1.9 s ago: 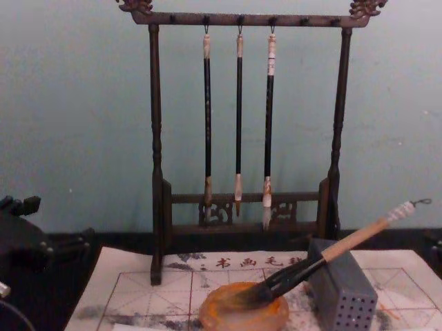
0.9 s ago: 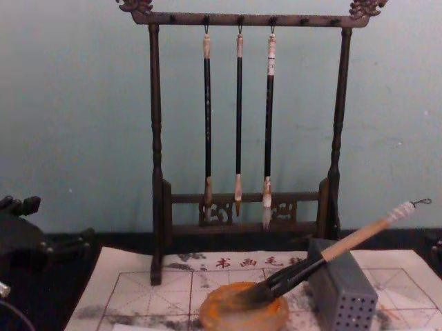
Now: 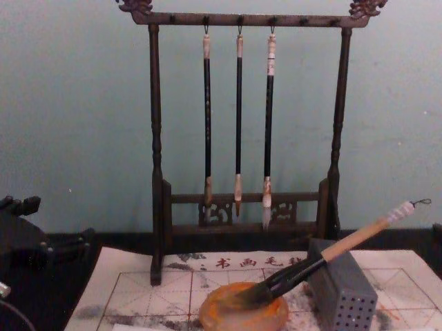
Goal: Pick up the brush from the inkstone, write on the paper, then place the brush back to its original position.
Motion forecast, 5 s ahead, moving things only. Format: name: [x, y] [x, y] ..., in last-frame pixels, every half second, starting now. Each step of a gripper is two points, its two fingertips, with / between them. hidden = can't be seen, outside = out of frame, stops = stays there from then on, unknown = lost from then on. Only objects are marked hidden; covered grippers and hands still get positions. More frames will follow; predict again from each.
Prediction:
robot's right gripper: [438, 228]/outside [403, 223]/outside [398, 212]/[430, 239] [384, 203]/[409, 237] [368, 199]/[390, 235] [361, 198]/[383, 234] [363, 198]/[385, 234] [363, 198]/[386, 234] [363, 198]/[385, 234] [363, 199]/[385, 234] [367, 206]/[380, 226]

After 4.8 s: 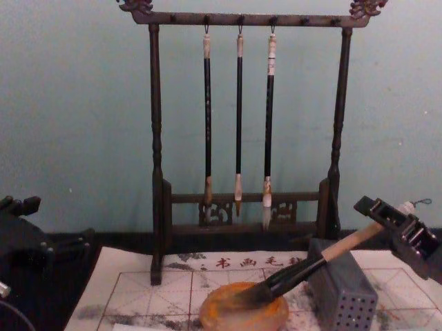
large wooden-handled calligraphy brush: [314, 262] [314, 261] [314, 260] [317, 250] [320, 241] [331, 231] [335, 239] [333, 264] [331, 283] [328, 295] [325, 308]
robot's right gripper: [365, 202]/[382, 230] [371, 212]/[378, 222] [373, 214]/[377, 221] [373, 213]/[377, 220] [380, 197]/[383, 204] [400, 173]/[403, 181] [406, 167]/[409, 173] [383, 191]/[385, 195] [362, 216]/[364, 218] [349, 234]/[350, 235] [342, 246]/[343, 246]

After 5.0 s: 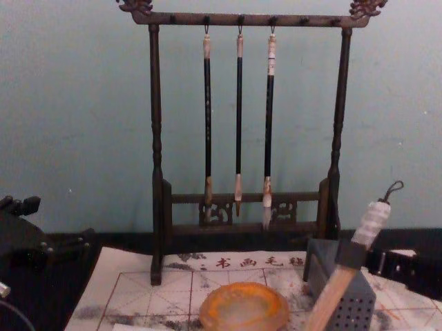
large wooden-handled calligraphy brush: [325, 308] [320, 314] [325, 315] [334, 313] [343, 308] [346, 295] [339, 282] [328, 272] [317, 262] [309, 253] [309, 251]
robot's right gripper: [342, 246]/[343, 246] [337, 253]/[338, 253] [343, 253]/[344, 254] [356, 248]/[358, 249] [367, 243]/[369, 245] [376, 234]/[377, 235] [384, 211]/[385, 214] [380, 206]/[381, 210] [374, 196]/[377, 201] [364, 192]/[369, 197] [366, 192]/[370, 198]

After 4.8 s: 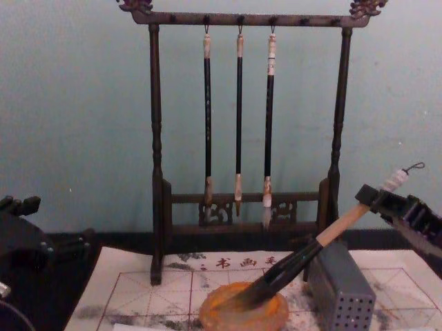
large wooden-handled calligraphy brush: [309, 250] [307, 253] [309, 258] [310, 263] stops
robot's right gripper: [366, 191]/[371, 197] [363, 198]/[367, 204] [362, 207]/[367, 213] [369, 217]/[373, 223] [370, 221]/[375, 227] [370, 221]/[374, 227] [366, 217]/[374, 229] [360, 209]/[379, 235] [359, 207]/[382, 238] [367, 208]/[391, 239] [375, 234]/[410, 250]

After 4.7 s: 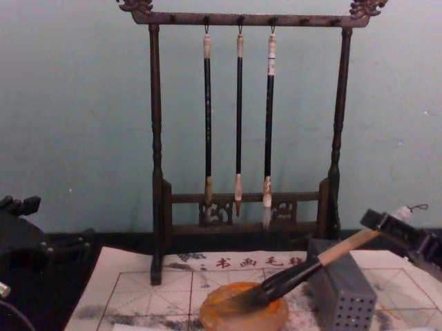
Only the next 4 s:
robot's right gripper: [370, 216]/[398, 242] [383, 243]/[422, 254] [393, 246]/[441, 251] stops

